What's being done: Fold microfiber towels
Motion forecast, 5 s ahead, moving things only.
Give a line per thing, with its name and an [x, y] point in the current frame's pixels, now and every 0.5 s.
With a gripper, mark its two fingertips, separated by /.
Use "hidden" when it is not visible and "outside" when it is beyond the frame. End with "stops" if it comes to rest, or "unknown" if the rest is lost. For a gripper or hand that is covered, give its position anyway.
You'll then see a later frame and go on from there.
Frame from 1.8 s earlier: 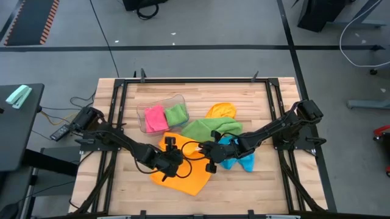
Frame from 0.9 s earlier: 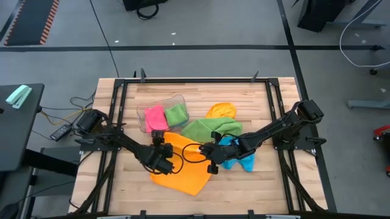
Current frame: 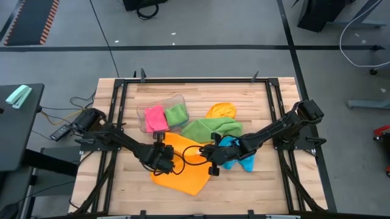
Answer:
orange microfiber towel: [182, 164] [182, 166] [181, 168] [180, 170] [179, 171] [179, 172] [179, 172] [178, 172] [176, 171] [171, 169] [168, 168]
robot's left gripper: [163, 146]/[163, 146] [162, 160]/[162, 160] [161, 171]/[161, 171] [157, 178]/[157, 178] [153, 180]/[153, 181] [152, 181]/[151, 183] [154, 180]/[153, 185] [168, 168]/[168, 172] [161, 161]/[161, 165] [150, 160]/[150, 163] [173, 169]/[172, 171]
robot's right gripper: [201, 155]/[201, 155] [203, 164]/[203, 163] [202, 175]/[202, 175] [202, 185]/[202, 185] [199, 191]/[199, 191] [199, 193]/[199, 191] [206, 194]/[203, 186] [202, 181]/[200, 174] [204, 168]/[203, 161] [205, 159]/[205, 152] [206, 164]/[205, 158]

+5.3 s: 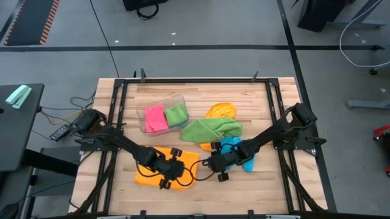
orange microfiber towel: [168, 168] [169, 168] [166, 160] stops
robot's left gripper: [181, 170]/[181, 172] [184, 170]/[183, 172] [181, 156]/[181, 156] [178, 157]/[178, 158] [178, 159]/[178, 160] [179, 159]/[179, 160] [179, 158]/[179, 159] [179, 158]/[178, 160] [182, 163]/[181, 166] [186, 169]/[183, 178] [187, 171]/[185, 180]
robot's right gripper: [209, 167]/[208, 161] [209, 167]/[208, 161] [208, 166]/[208, 160] [207, 166]/[208, 159] [208, 162]/[209, 156] [207, 160]/[208, 155] [211, 158]/[211, 157] [203, 164]/[203, 161] [201, 168]/[201, 160] [201, 161]/[201, 154] [200, 161]/[201, 154]

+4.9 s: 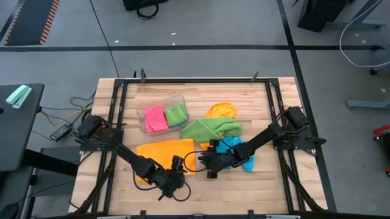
robot's left gripper: [187, 172]/[184, 181] [188, 171]/[186, 179] [186, 168]/[184, 175] [185, 169]/[185, 170] [182, 159]/[182, 160] [176, 153]/[177, 155] [175, 154]/[175, 156] [176, 156]/[176, 156] [177, 156]/[177, 157] [177, 159]/[177, 159] [178, 160]/[178, 161]
robot's right gripper: [200, 162]/[201, 154] [200, 162]/[201, 154] [200, 162]/[201, 154] [200, 166]/[200, 158] [196, 172]/[196, 164] [191, 174]/[190, 166] [188, 169]/[187, 161] [188, 163]/[187, 156] [187, 157]/[185, 151] [186, 156]/[186, 153] [186, 158]/[186, 156]

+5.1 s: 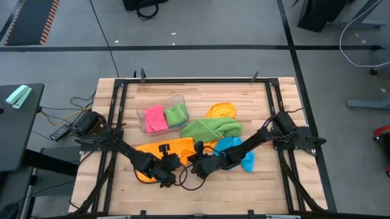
robot's left gripper: [178, 161]/[178, 162] [182, 168]/[182, 170] [184, 174]/[184, 176] [186, 175]/[185, 181] [168, 178]/[166, 184] [151, 177]/[150, 183] [144, 174]/[142, 180] [138, 174]/[137, 180] [133, 163]/[130, 168] [138, 159]/[135, 162] [138, 160]/[137, 163]
robot's right gripper: [188, 158]/[187, 157] [195, 160]/[195, 159] [203, 163]/[202, 161] [206, 165]/[205, 162] [205, 165]/[204, 162] [204, 166]/[204, 162] stops

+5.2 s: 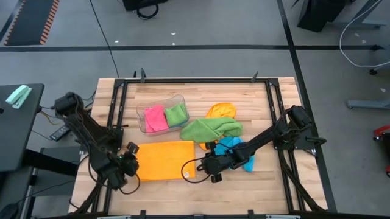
orange microfiber towel: [166, 161] [166, 161] [166, 161] [166, 161] [165, 162] [166, 164] [169, 166] [171, 165] [173, 164] stops
robot's left gripper: [137, 159]/[136, 161] [139, 163]/[137, 165] [139, 160]/[134, 164] [139, 160]/[133, 163] [139, 163]/[136, 165] [142, 173]/[142, 174] [147, 178]/[147, 178] [153, 180]/[152, 181] [161, 168]/[160, 168] [165, 165]/[165, 165] [171, 164]/[170, 164]
robot's right gripper: [202, 164]/[201, 161] [202, 164]/[201, 161] [202, 165]/[201, 161] [202, 165]/[201, 161] [202, 165]/[201, 161] [201, 165]/[200, 161] [193, 167]/[192, 164] stops

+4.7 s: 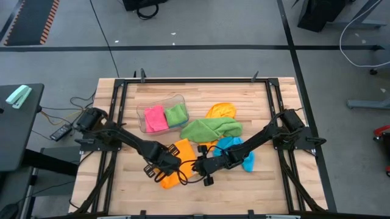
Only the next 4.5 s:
robot's left gripper: [167, 163]/[167, 164] [171, 164]/[170, 164] [174, 162]/[170, 165] [161, 162]/[160, 168] [157, 166]/[154, 173] [160, 168]/[157, 176] [160, 168]/[158, 174] [159, 167]/[159, 168] [166, 152]/[166, 153] [170, 151]/[169, 152]

